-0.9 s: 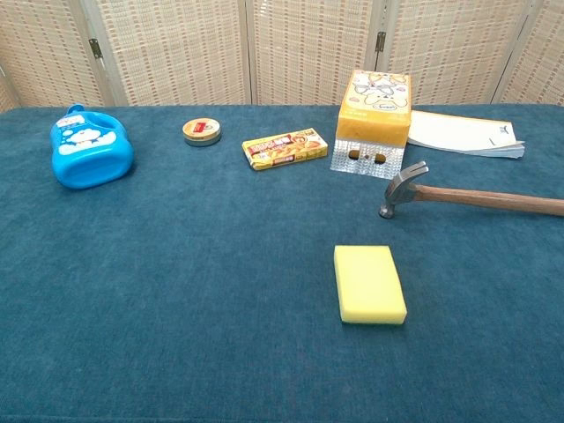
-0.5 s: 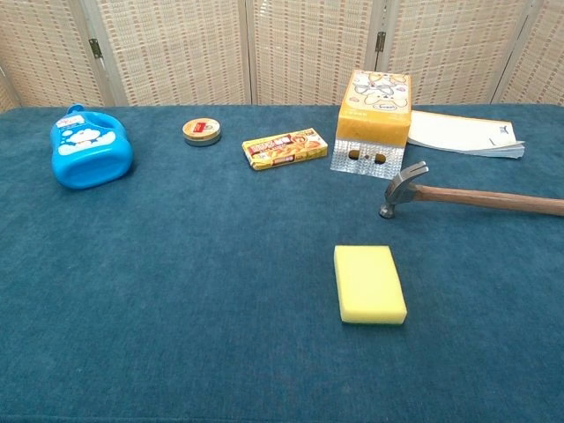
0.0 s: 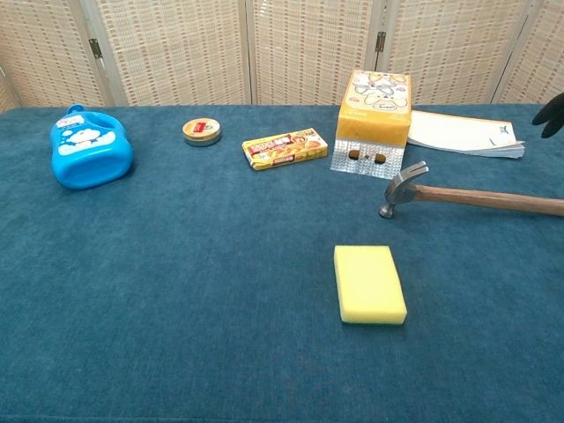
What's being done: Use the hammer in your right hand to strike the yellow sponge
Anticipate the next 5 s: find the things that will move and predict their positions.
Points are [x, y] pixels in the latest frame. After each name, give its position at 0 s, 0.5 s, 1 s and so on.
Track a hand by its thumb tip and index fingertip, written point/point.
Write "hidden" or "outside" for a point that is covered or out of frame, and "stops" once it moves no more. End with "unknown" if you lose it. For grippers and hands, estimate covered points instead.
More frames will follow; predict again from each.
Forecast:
claw hammer with wooden handle: [471, 197] [471, 197] [471, 197] [471, 197] [471, 197] [471, 195] [471, 183] [473, 159] [469, 153] [458, 178] [458, 202]
right robot hand: [562, 172]/[533, 123] [492, 185]/[463, 150] [449, 194]/[424, 177] [436, 201]/[415, 186] [431, 203]/[416, 191] [429, 202]/[417, 192] [432, 188]/[419, 183] [435, 165]/[420, 159] [427, 164]/[407, 157] [423, 202]/[398, 193] [420, 227]/[395, 217]

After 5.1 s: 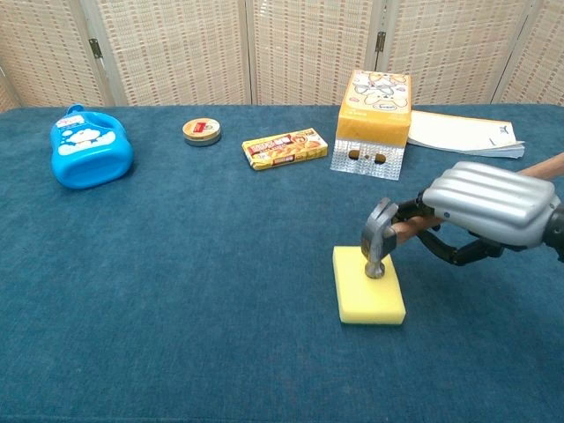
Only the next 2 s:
claw hammer with wooden handle: [458, 206] [453, 196] [453, 182] [444, 211] [441, 223]
right robot hand: [420, 232]/[395, 222] [413, 223]/[388, 210] [412, 203]/[389, 190] [407, 195]/[379, 154] [443, 169]/[409, 106]

